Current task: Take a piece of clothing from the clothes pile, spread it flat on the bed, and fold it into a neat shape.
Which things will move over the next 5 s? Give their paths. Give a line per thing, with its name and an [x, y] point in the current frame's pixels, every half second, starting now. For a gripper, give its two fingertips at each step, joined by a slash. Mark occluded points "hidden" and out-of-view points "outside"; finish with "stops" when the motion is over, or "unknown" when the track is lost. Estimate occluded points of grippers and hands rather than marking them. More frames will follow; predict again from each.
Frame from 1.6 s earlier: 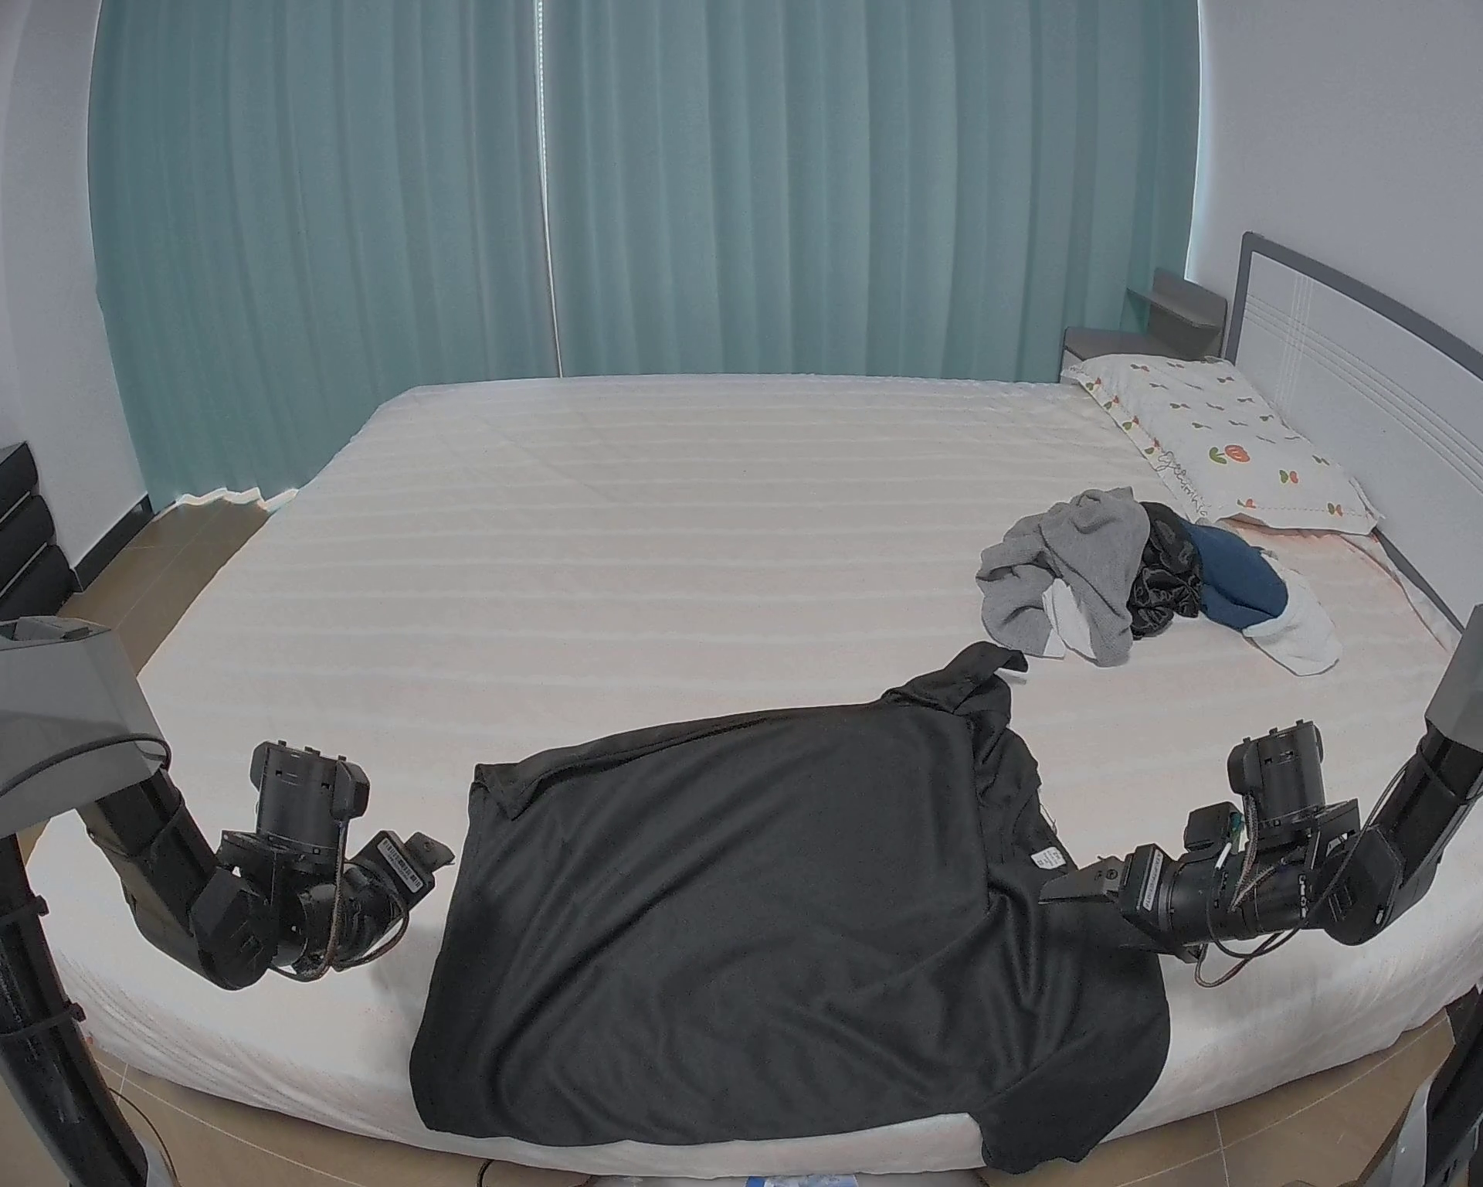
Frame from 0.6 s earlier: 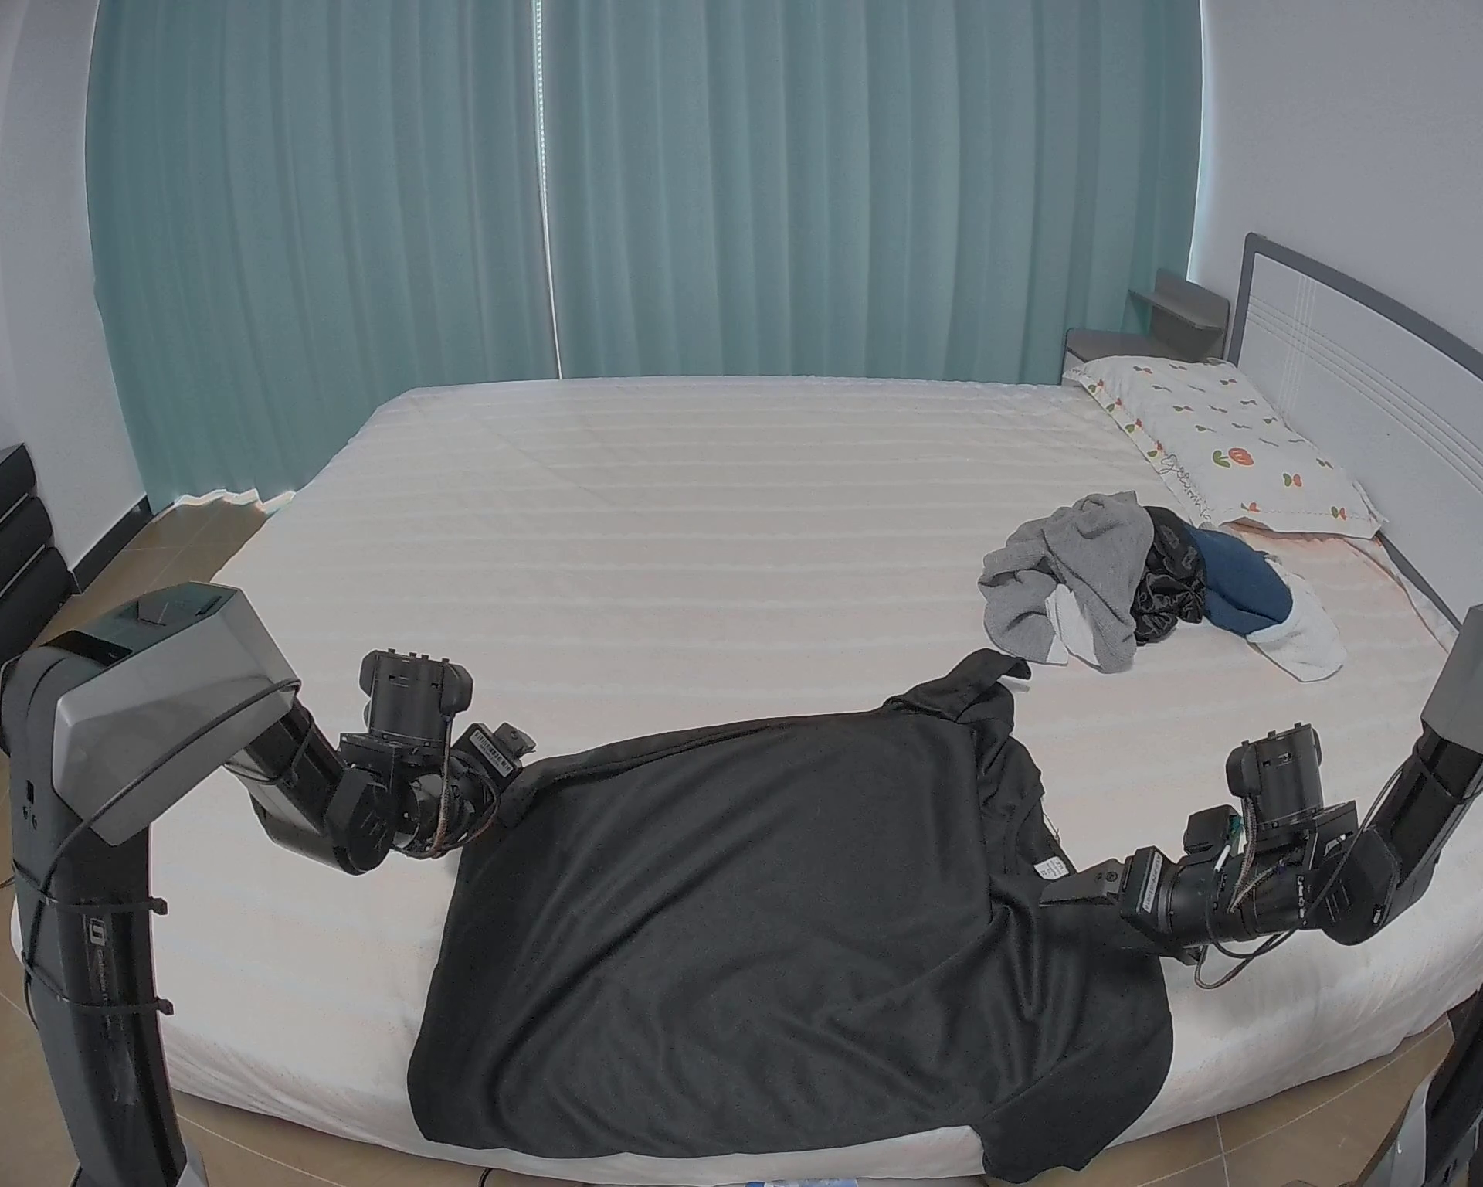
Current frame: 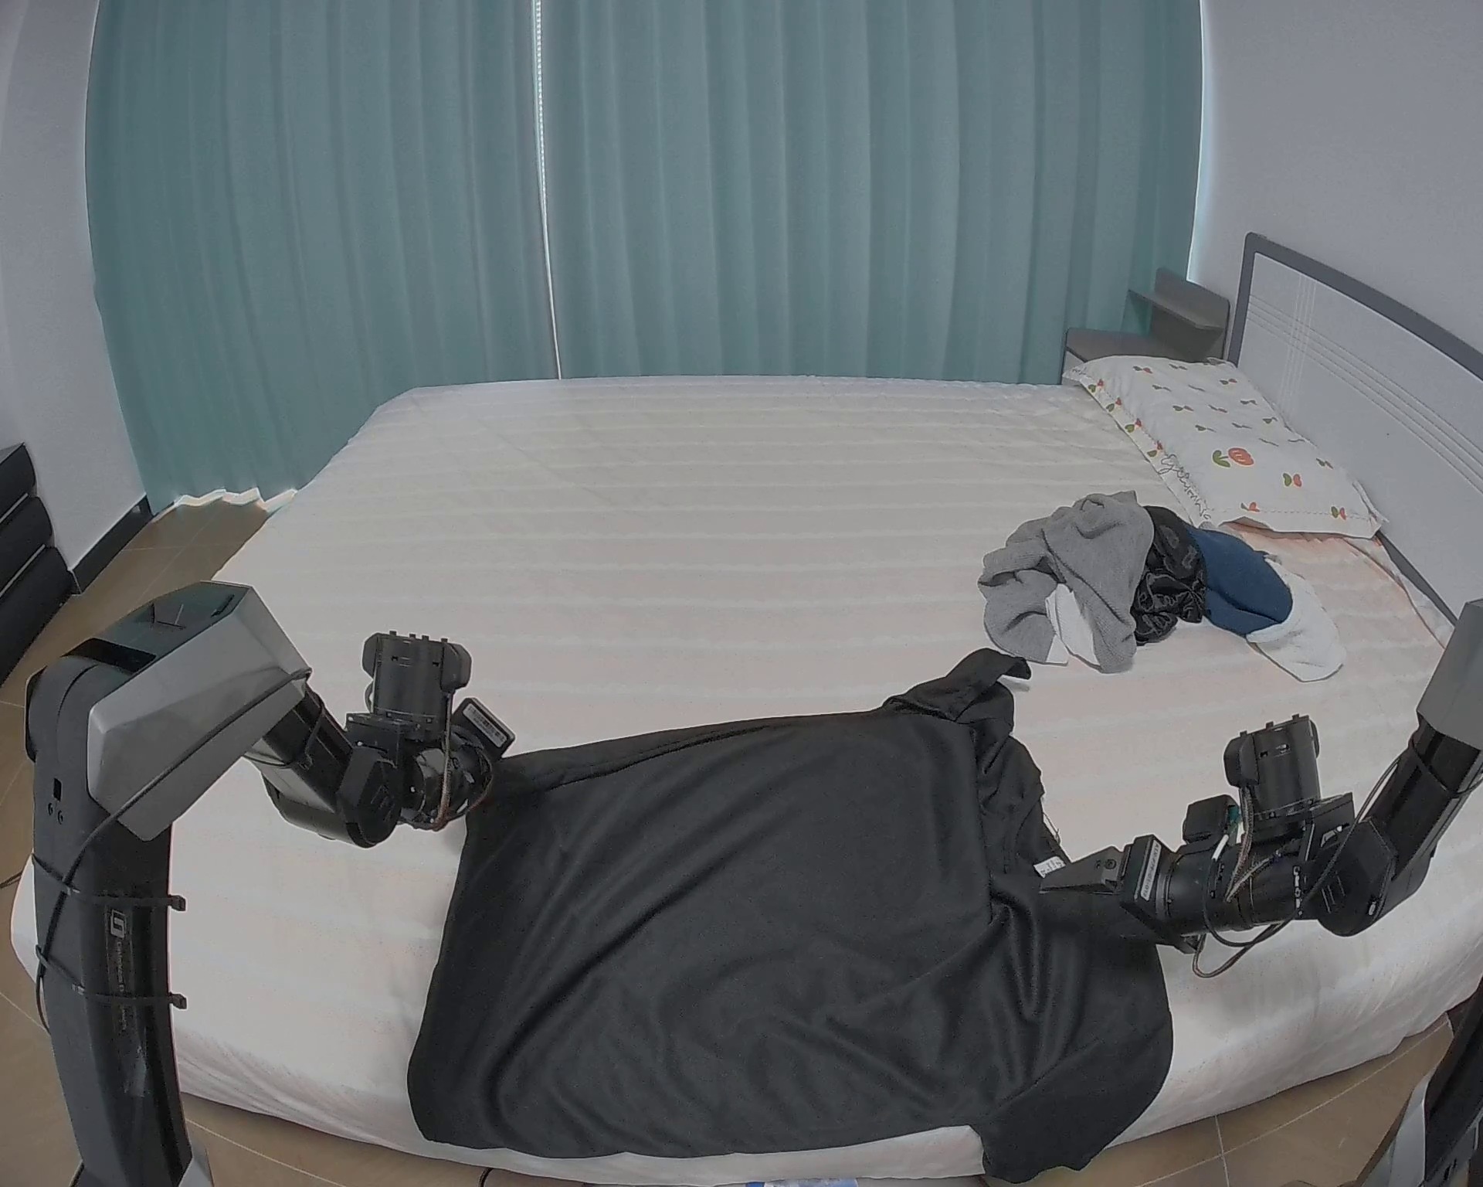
black T-shirt: [793, 939] [791, 937] [789, 935] [788, 934] [787, 933] [784, 928] [781, 922] [779, 918] [779, 916] [778, 901] [775, 882]
robot's left gripper: [475, 749]/[479, 745] [446, 671]/[449, 666] [421, 642]/[423, 637] [433, 733]/[480, 665] [458, 770]/[516, 709] [455, 715]/[459, 712] [432, 680]/[436, 676] stops
robot's right gripper: [1048, 865]/[1114, 912] [1029, 759]/[1088, 818] [998, 721]/[1057, 776] [1000, 730]/[1058, 785] [1001, 729]/[1059, 783] [1001, 712]/[1058, 767] [974, 673]/[1031, 726] [942, 655]/[1001, 704] [965, 674]/[978, 685] [992, 601]/[995, 604] [995, 598]/[998, 601]

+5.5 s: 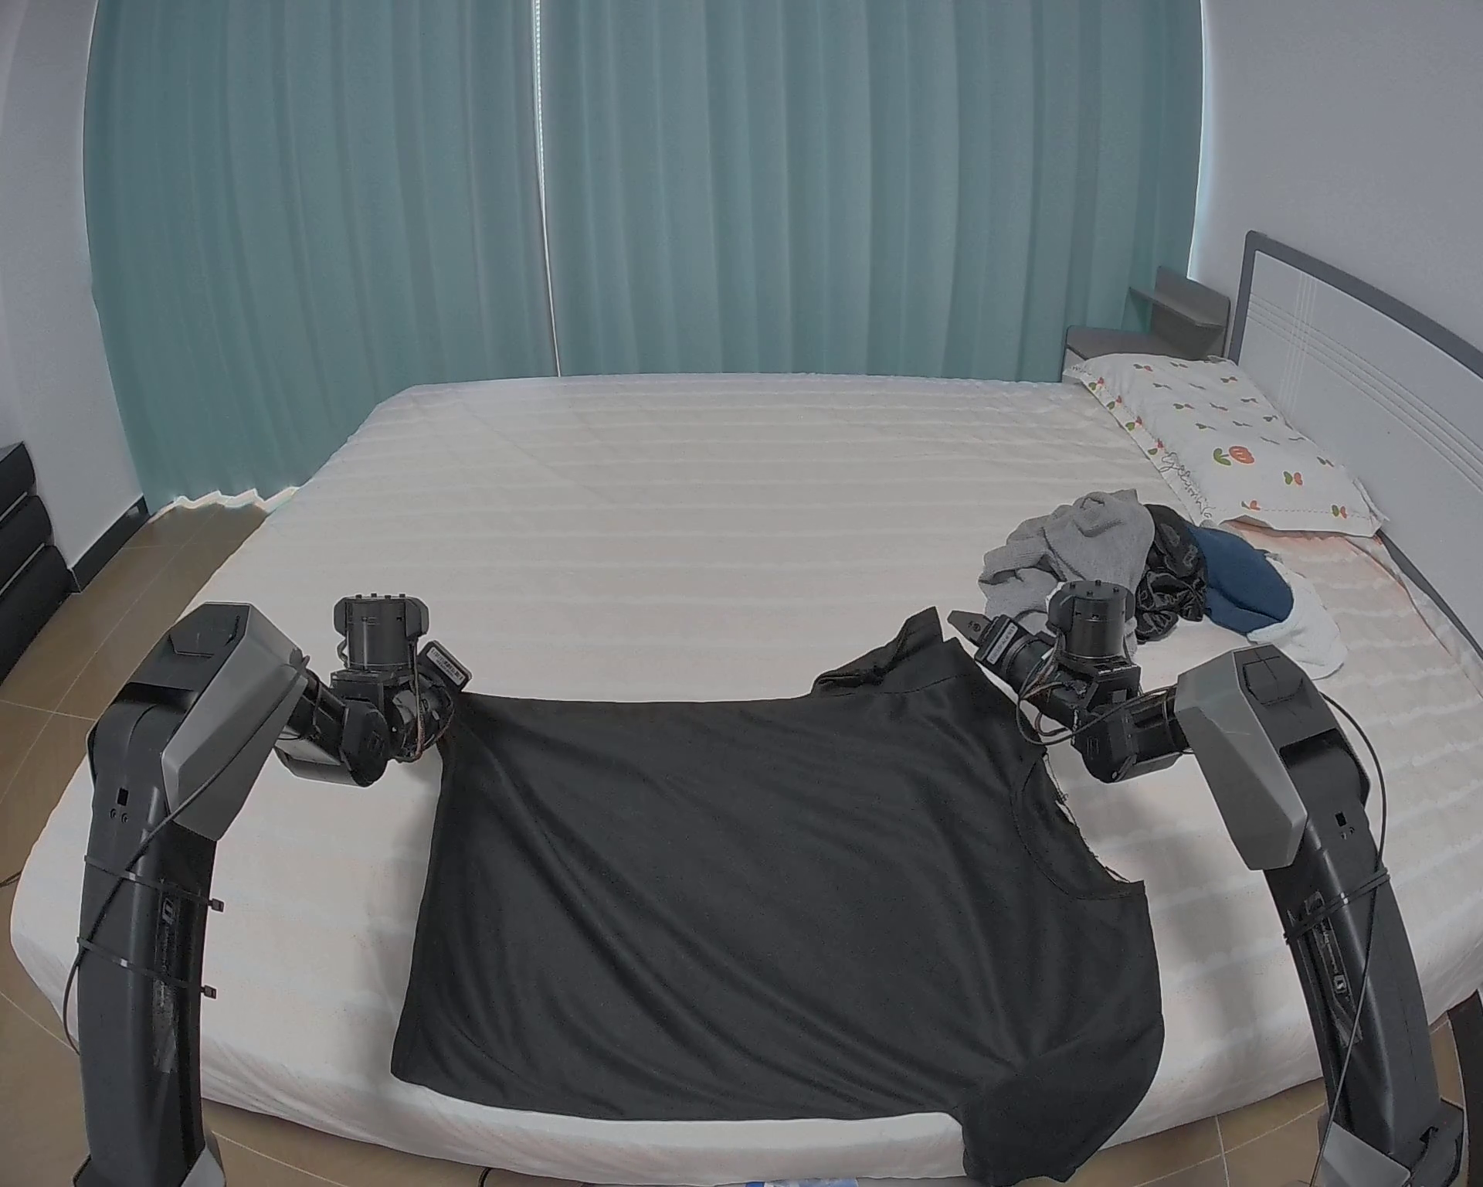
robot's left gripper: [424, 710]/[460, 667] [416, 724]/[470, 660] [416, 728]/[470, 663] [415, 728]/[470, 663] [433, 732]/[488, 669] [454, 685]/[458, 681] [453, 690]/[456, 687] [443, 696]/[446, 692] [448, 681]/[452, 678] [431, 709]/[482, 649] [412, 752]/[472, 684]
robot's right gripper: [961, 612]/[1018, 657] [974, 648]/[1033, 687] [1004, 678]/[1008, 681] [1046, 670]/[1049, 672] [1042, 674]/[1045, 676] [1056, 652]/[1059, 654] [1049, 645]/[1069, 662] [1057, 645]/[1108, 692] [1069, 659]/[1119, 708] [1068, 662]/[1118, 713] [1076, 693]/[1125, 745]

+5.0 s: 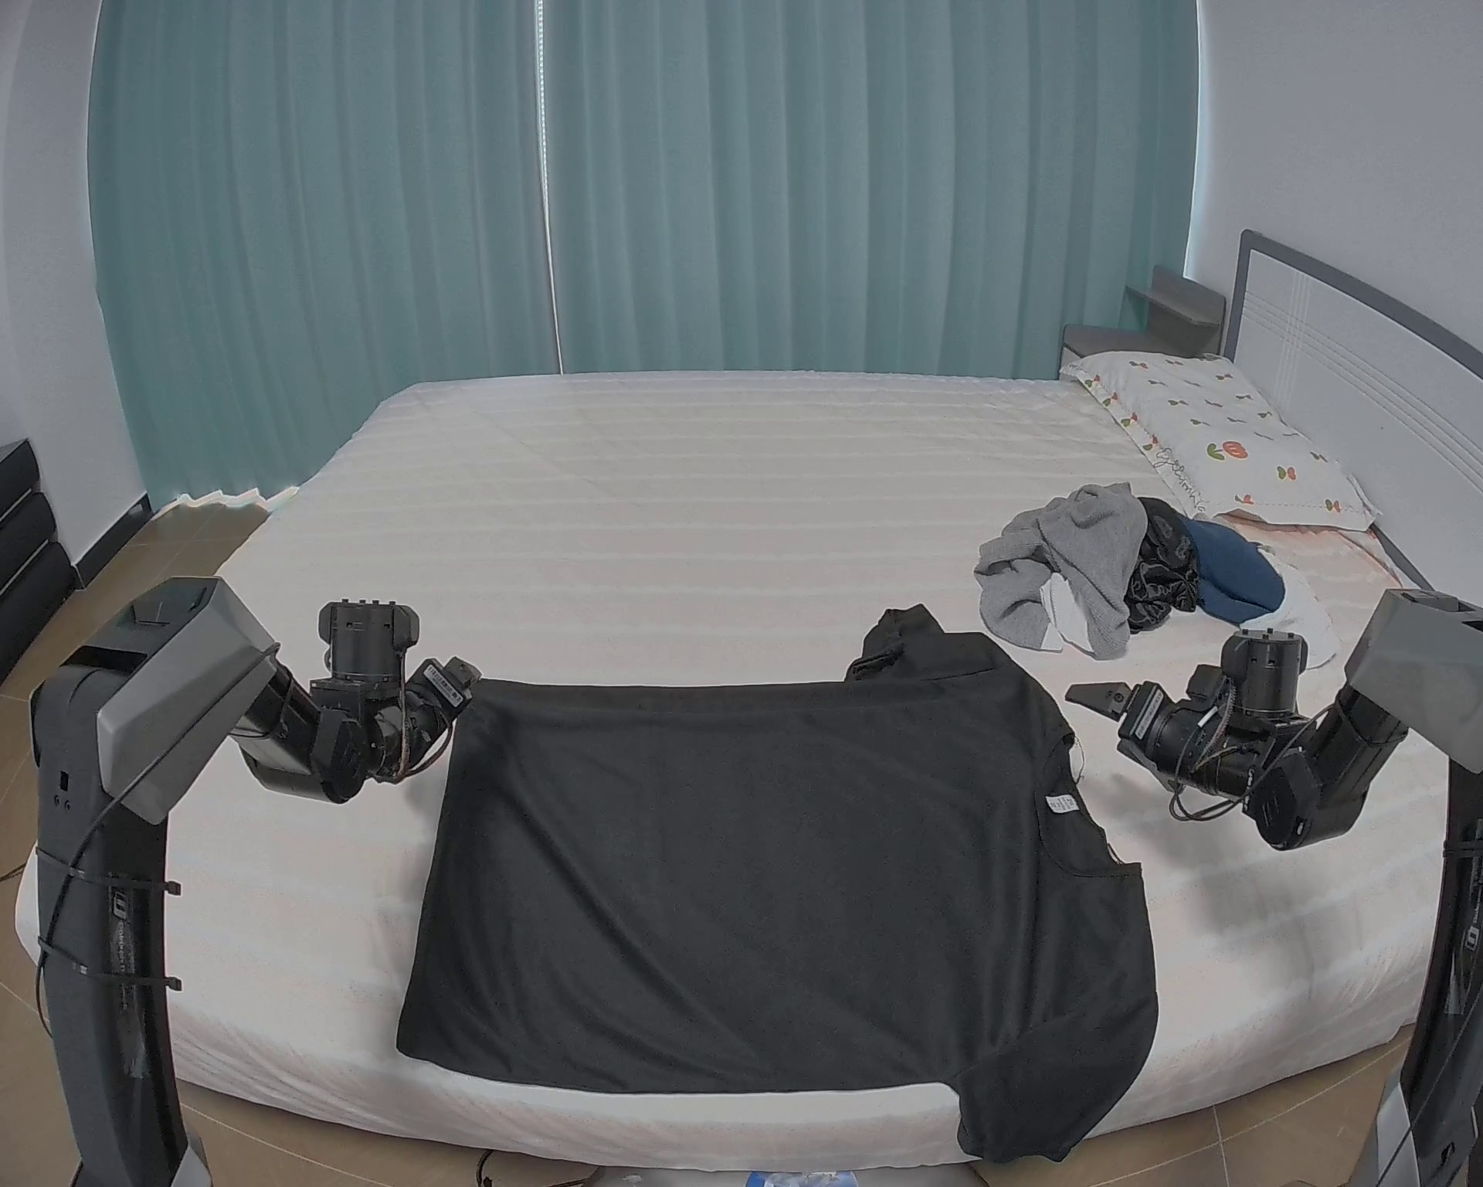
black T-shirt: [781, 881] [784, 852] [788, 809] stops
robot's left gripper: [412, 752]/[472, 684] [390, 812]/[454, 742] [419, 922]/[487, 851] [420, 964]/[492, 897] [446, 952]/[452, 947] [426, 971]/[431, 967] [412, 967]/[416, 963] [413, 970]/[418, 967] stops
robot's right gripper: [1076, 693]/[1125, 745] [1102, 749]/[1151, 803] [1115, 790]/[1163, 844] [1114, 802]/[1161, 856] [1115, 807]/[1162, 861] [1108, 838]/[1160, 885] [1090, 892]/[1147, 928] [1118, 924]/[1121, 926] [1149, 937]/[1152, 938] [1099, 912]/[1157, 933] [1089, 901]/[1122, 918]

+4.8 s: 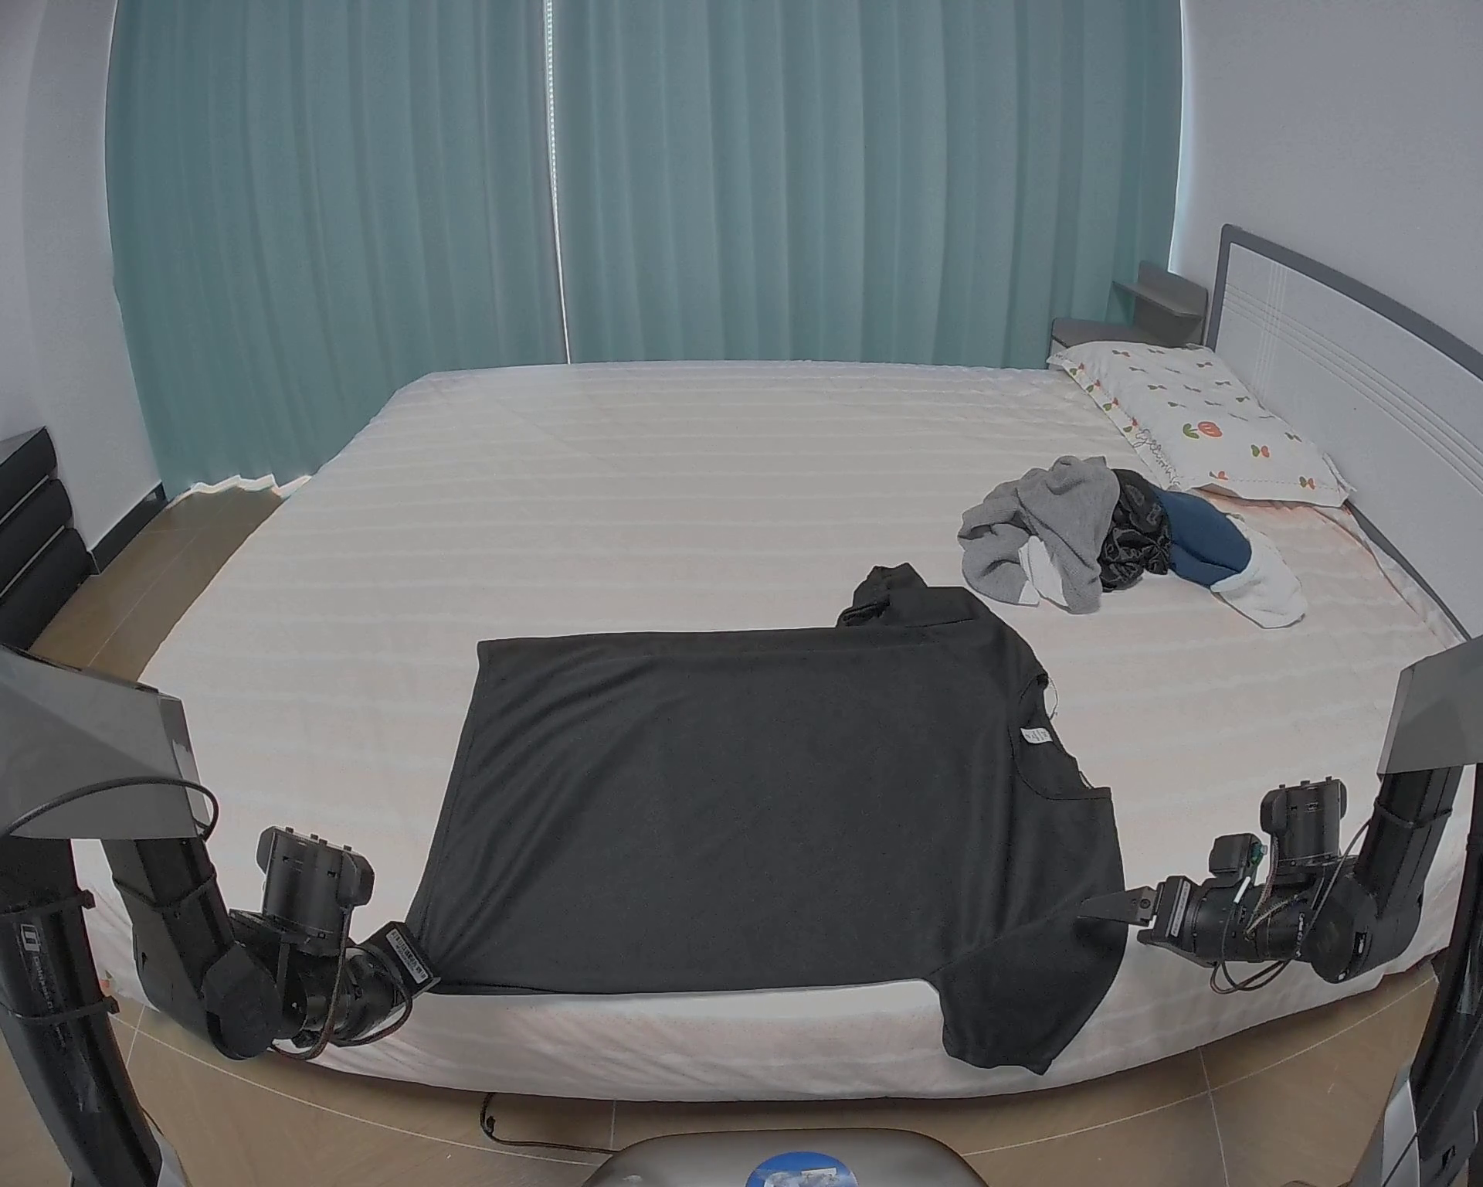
robot's left gripper: [412, 981]/[417, 978] [413, 982]/[418, 979] [414, 990]/[419, 987] [430, 988]/[435, 985] [406, 987]/[411, 984] [391, 998]/[470, 959] [405, 983]/[486, 971] [421, 967]/[497, 955] [445, 969]/[449, 968] [425, 962]/[429, 961] [404, 969]/[409, 967]
robot's right gripper: [1084, 896]/[1139, 924] [1110, 917]/[1113, 919] [1141, 919]/[1144, 920] [1138, 913]/[1141, 914] [1140, 913]/[1143, 914] [1135, 908]/[1138, 910] [1134, 905]/[1137, 907] [1134, 904]/[1137, 905] [1135, 905]/[1138, 906] [1135, 909]/[1138, 910] [1143, 933]/[1146, 933]

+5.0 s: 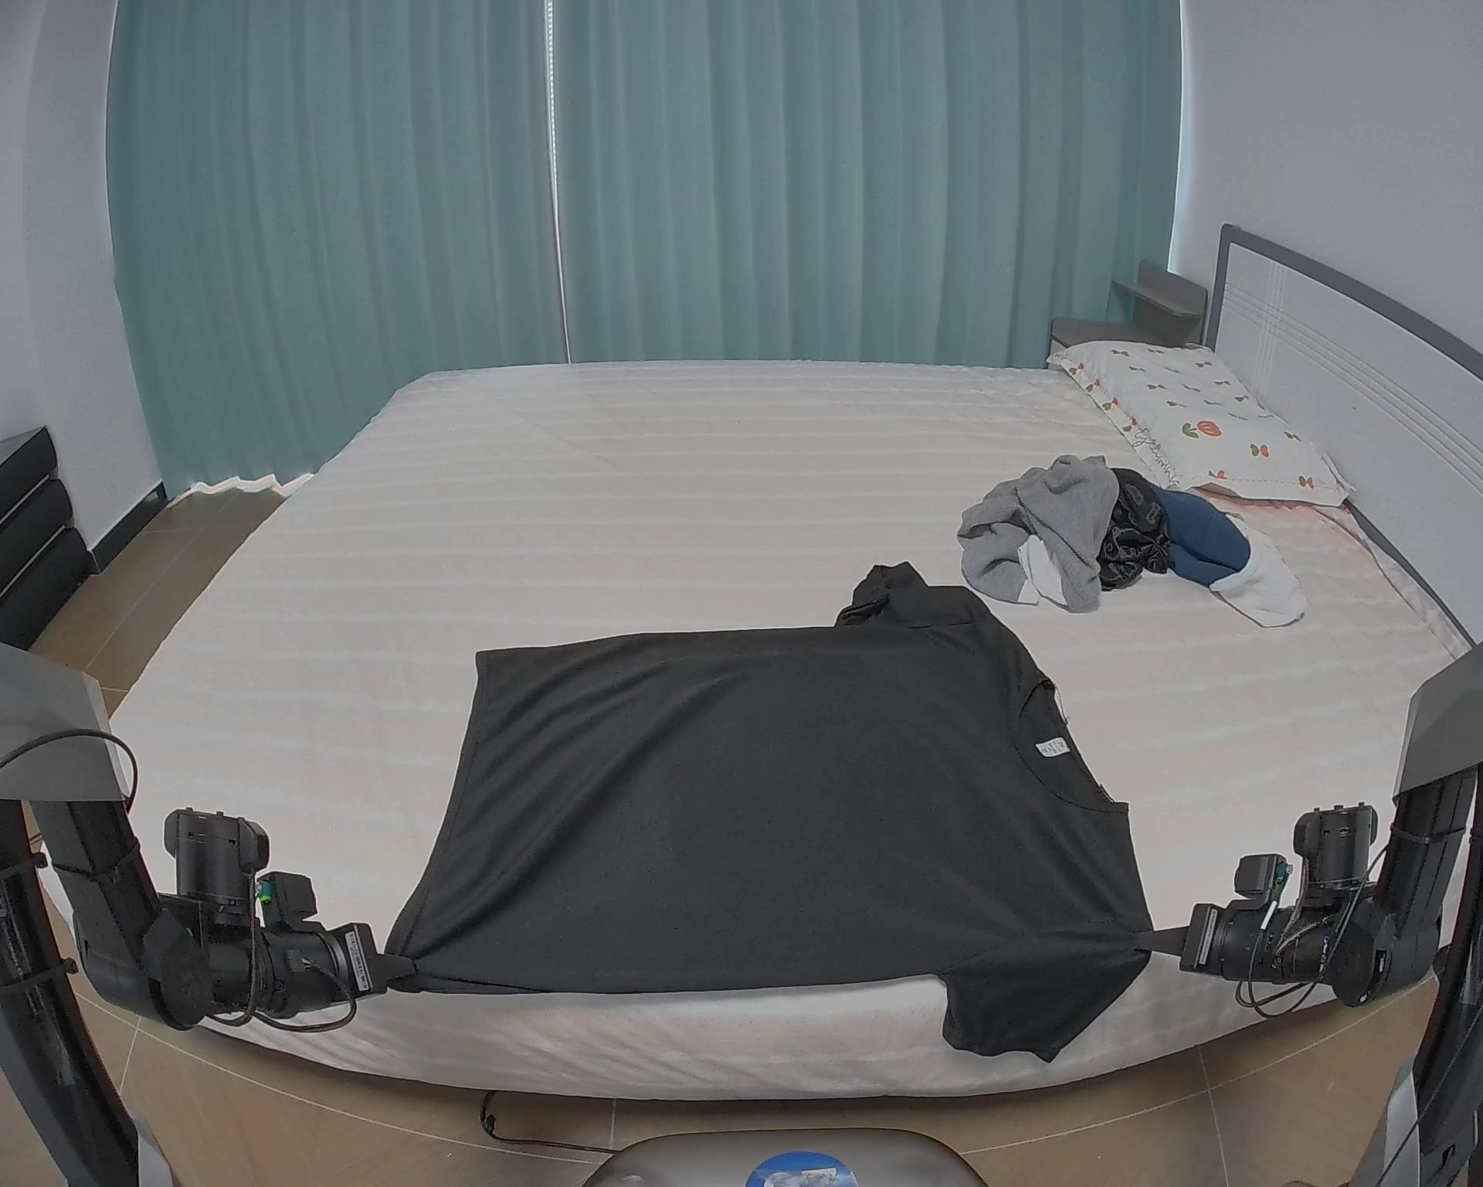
black T-shirt: [786, 809] [787, 828] [788, 849] [790, 837] [793, 804] [795, 798] [793, 774] stops
robot's left gripper: [404, 969]/[409, 967] [394, 1001]/[399, 1000] [384, 1037]/[389, 1037] [380, 981]/[385, 980] [387, 895]/[391, 893] [397, 852]/[401, 848] [385, 805]/[388, 801] [397, 785]/[401, 780] [421, 777]/[424, 772] [434, 780]/[437, 775] [420, 812]/[469, 745]
robot's right gripper: [1143, 933]/[1146, 933] [1156, 956]/[1160, 956] [1173, 969]/[1177, 969] [1171, 927]/[1174, 927] [1148, 847]/[1150, 848] [1144, 793]/[1146, 794] [1150, 749]/[1153, 750] [1130, 734]/[1133, 736] [1098, 718]/[1101, 720] [1081, 728]/[1084, 730] [1054, 725]/[1091, 755]

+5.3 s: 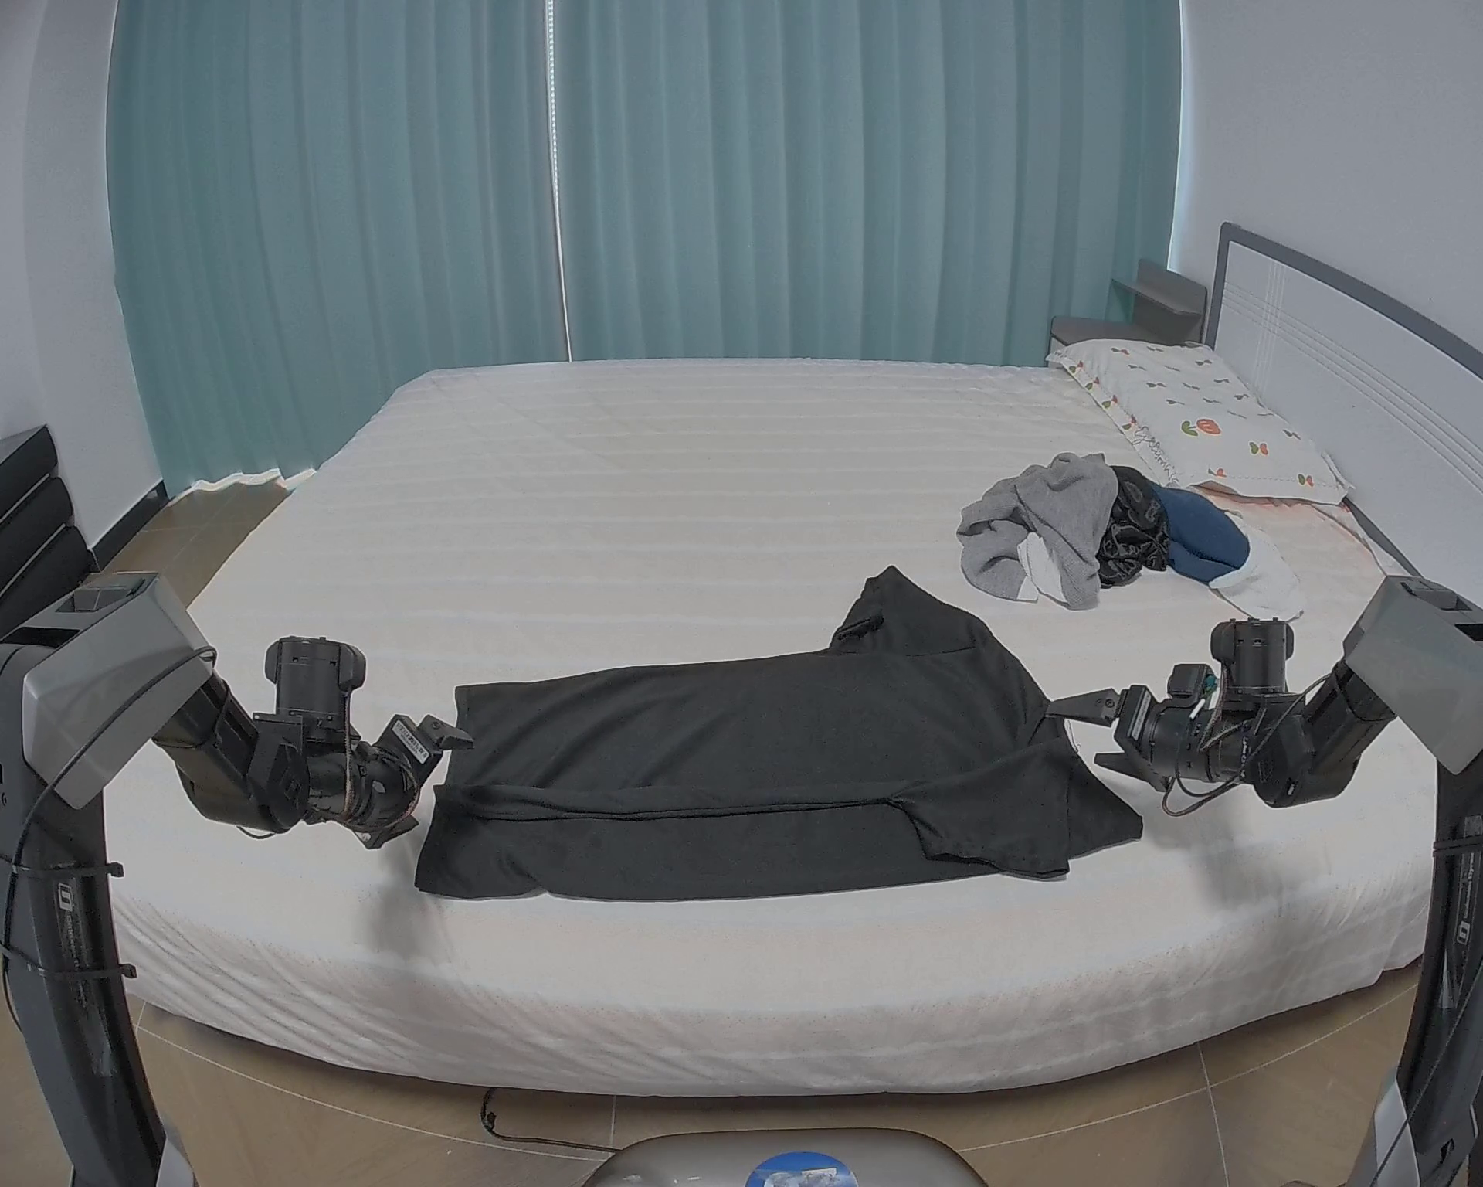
black T-shirt: [786, 765] [786, 780] [790, 834] [793, 861] stops
robot's left gripper: [413, 821]/[466, 747] [405, 829]/[453, 744] [402, 847]/[454, 762] [391, 903]/[455, 831] [432, 881]/[451, 861] [429, 840]/[433, 835] stops
robot's right gripper: [1060, 695]/[1104, 746] [1079, 734]/[1123, 794] [1083, 746]/[1128, 807] [1084, 758]/[1130, 817] [1083, 764]/[1129, 823] [1079, 755]/[1125, 813] [1062, 754]/[1110, 807] [1067, 805]/[1121, 843] [1071, 820]/[1129, 850] [1067, 840]/[1125, 864] [1033, 851]/[1094, 872]

